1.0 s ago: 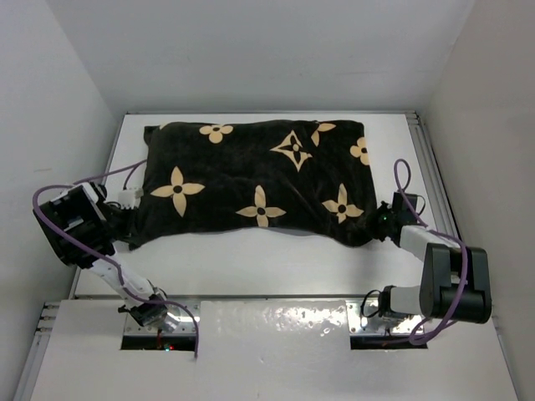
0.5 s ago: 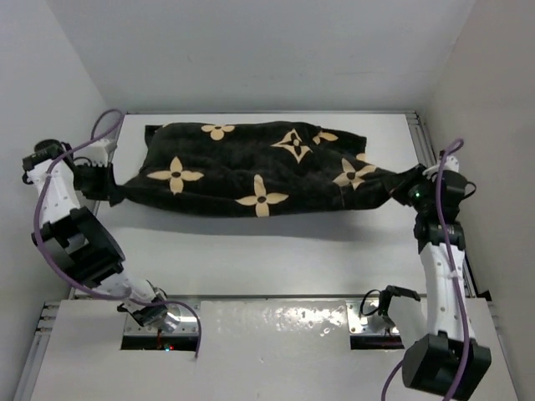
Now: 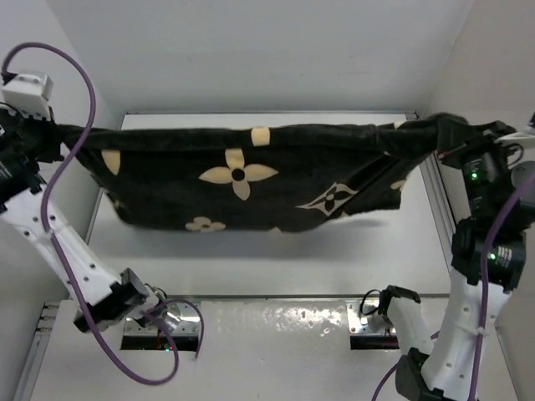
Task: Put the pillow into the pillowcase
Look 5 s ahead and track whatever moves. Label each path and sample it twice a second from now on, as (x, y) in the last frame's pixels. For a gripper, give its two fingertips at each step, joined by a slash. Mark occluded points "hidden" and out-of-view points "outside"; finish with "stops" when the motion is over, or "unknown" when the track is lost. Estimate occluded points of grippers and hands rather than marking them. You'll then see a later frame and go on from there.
black flower-patterned pillowcase with pillow: (255, 175) (256, 180) stops
left gripper: (69, 132)/(66, 141) (82, 130)/(78, 139) (94, 129)/(91, 137) (109, 125)/(106, 132) (132, 113)/(127, 117) (131, 85)/(102, 88) (122, 100)/(87, 102) (129, 132)/(96, 134) (124, 140)/(93, 141) (121, 141)/(91, 142) (114, 137)/(82, 140)
right gripper: (436, 130)/(439, 142) (423, 135)/(426, 145) (410, 140)/(413, 148) (392, 137)/(396, 144) (364, 118)/(370, 122) (354, 102)/(398, 111) (367, 164)/(393, 174) (353, 142)/(358, 156) (337, 128)/(342, 132) (344, 118)/(349, 121) (363, 137)/(378, 145)

